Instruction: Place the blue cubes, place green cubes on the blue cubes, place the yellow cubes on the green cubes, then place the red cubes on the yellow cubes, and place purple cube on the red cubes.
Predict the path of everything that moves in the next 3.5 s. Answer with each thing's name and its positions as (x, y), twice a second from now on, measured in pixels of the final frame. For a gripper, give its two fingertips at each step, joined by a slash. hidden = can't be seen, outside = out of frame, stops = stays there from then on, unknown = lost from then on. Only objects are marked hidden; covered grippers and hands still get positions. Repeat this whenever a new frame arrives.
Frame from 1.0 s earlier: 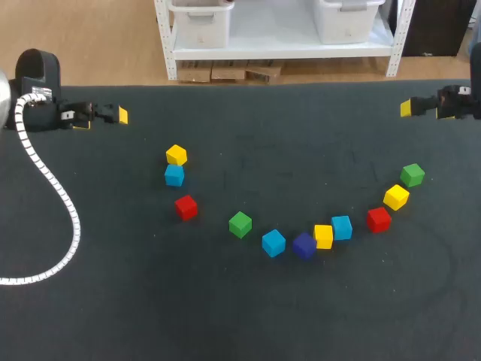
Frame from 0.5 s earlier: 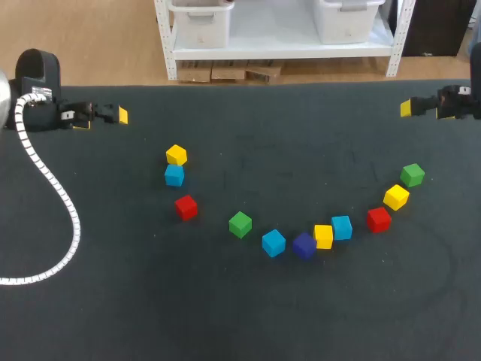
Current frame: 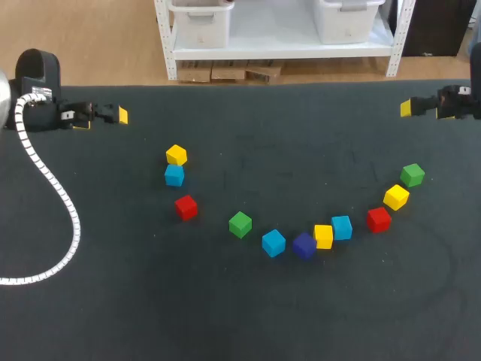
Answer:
robot's right gripper: (405, 113)/(438, 115) (405, 113)/(438, 115) (405, 113)/(438, 115) (405, 113)/(438, 115) (404, 115)/(439, 111) (410, 114)/(447, 97) outside outside

